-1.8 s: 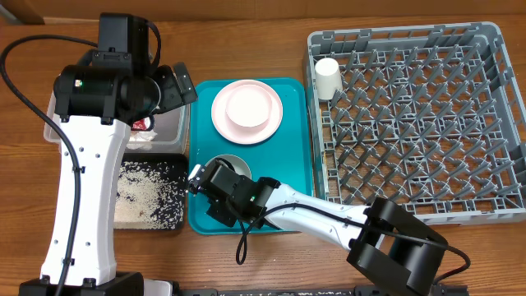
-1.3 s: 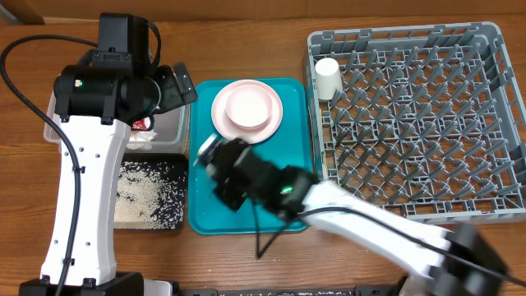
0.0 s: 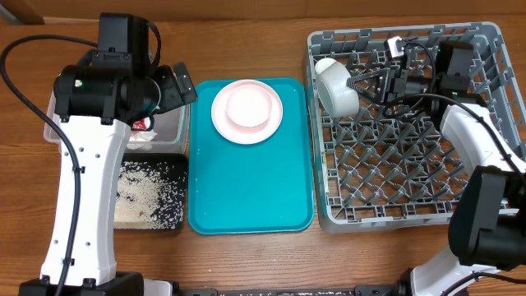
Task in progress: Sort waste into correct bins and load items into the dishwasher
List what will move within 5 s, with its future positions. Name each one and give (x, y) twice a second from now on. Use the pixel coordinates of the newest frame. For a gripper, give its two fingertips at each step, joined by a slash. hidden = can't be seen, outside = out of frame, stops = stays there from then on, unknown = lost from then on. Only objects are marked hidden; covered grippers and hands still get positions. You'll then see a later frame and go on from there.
grey bowl: (337, 90) (336, 93) (333, 89) (330, 92) (333, 95) (336, 98) (337, 97) (340, 97) (346, 125) stops
robot's right gripper: (347, 85)/(346, 85) (345, 86)/(345, 86) (334, 85)/(334, 85) (333, 88)/(333, 88) (350, 69)/(350, 70) (348, 75)/(348, 76) (354, 79)/(354, 81) (368, 77)/(367, 83) (373, 78)/(372, 83) (379, 65)/(378, 70) (341, 79)/(348, 82)

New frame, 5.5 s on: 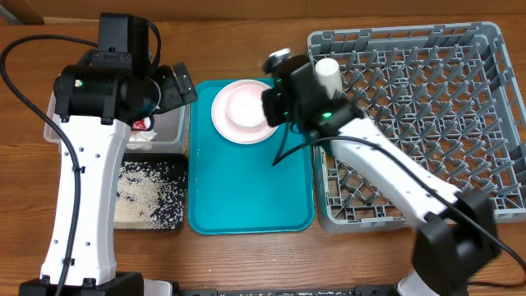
pink bowl: (248, 108) (248, 108) (248, 108) (248, 108) (248, 108) (248, 108) (252, 107) (286, 113) (369, 154) (373, 161) (359, 159)
robot's left gripper: (143, 106)/(188, 88) (144, 102)/(188, 83) (70, 128)/(104, 90) (54, 136)/(85, 95) stops
robot's right gripper: (263, 101)/(274, 96) (230, 125)/(243, 117) (220, 126)/(235, 114) (225, 128)/(235, 120) (231, 128)/(238, 122) (234, 129)/(238, 126) (239, 126)/(239, 126) (277, 123)/(278, 123) (370, 160)/(371, 160) (354, 160)/(354, 160) (359, 147)/(359, 147)

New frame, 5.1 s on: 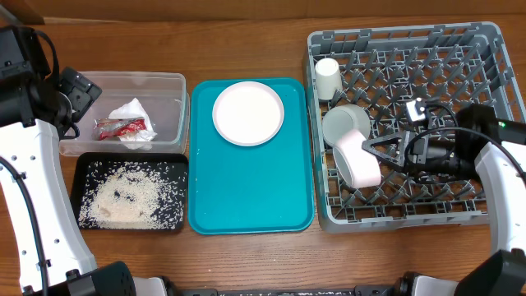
pink bowl: (357, 159) (354, 163) (352, 167) (351, 169) (350, 171) (348, 173) (348, 173) (350, 170) stops
robot's right gripper: (364, 147)/(364, 147) (363, 155)/(363, 155) (360, 161)/(360, 161) (360, 160)/(360, 160) (361, 158)/(361, 158) (360, 162)/(359, 162) (360, 162)/(359, 163) (367, 158)/(366, 159) (401, 146)/(400, 147) (397, 130)/(398, 133) (296, 122)/(304, 120)

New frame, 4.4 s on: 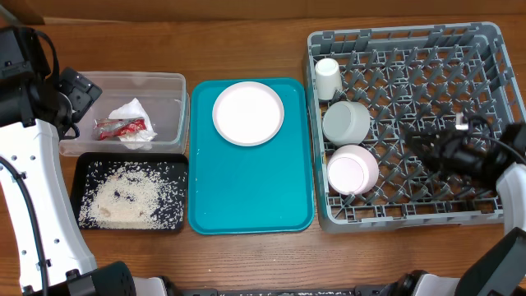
pink plate: (248, 113) (248, 113) (248, 113) (248, 113) (248, 113) (248, 113) (243, 114) (243, 117) (236, 127) (219, 143) (227, 143)
robot's right gripper: (404, 135)/(404, 139) (311, 124)/(318, 123) (277, 109)/(292, 105) (266, 89)/(280, 84) (268, 108)/(282, 103) (271, 113)/(284, 108) (267, 125)/(281, 120) (264, 140)/(278, 137) (253, 155)/(266, 152) (250, 159)/(264, 154) (258, 138)/(272, 134)

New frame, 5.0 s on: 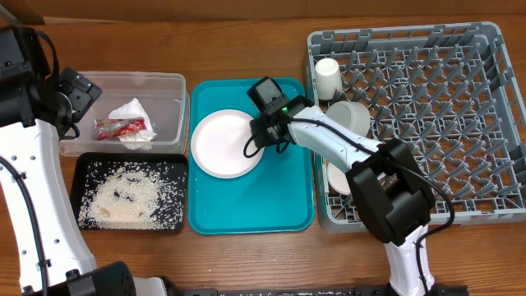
pink plate: (227, 143) (229, 143) (232, 142) (237, 136) hidden (408, 109) (399, 110) (392, 103) (390, 96) (389, 91) (387, 89)
robot's right gripper: (258, 138)/(272, 134) (263, 141)/(269, 140) (266, 142)/(267, 142) (280, 105)/(280, 105) (417, 66)/(417, 66) (448, 89)/(449, 89) (435, 94)/(436, 94) (428, 90)/(428, 90) (415, 78)/(415, 77) (421, 72)/(421, 72) (427, 77)/(427, 77)

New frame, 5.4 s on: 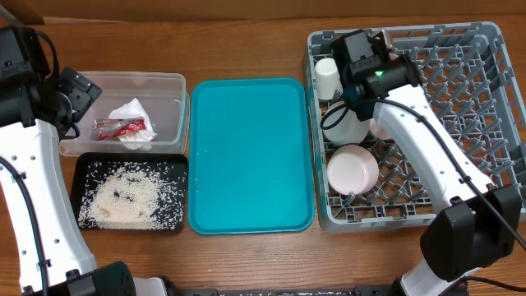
pink plate: (385, 96) (384, 107) (389, 109) stops
robot's right gripper: (411, 81)/(413, 79) (380, 80)/(407, 66) (304, 102)/(341, 84) (295, 108)/(331, 91) (295, 108)/(330, 91) (296, 104)/(333, 87) (359, 88)/(416, 64) (418, 163)/(481, 152) (382, 170)/(431, 156) (385, 165)/(429, 160) (381, 168)/(423, 165)

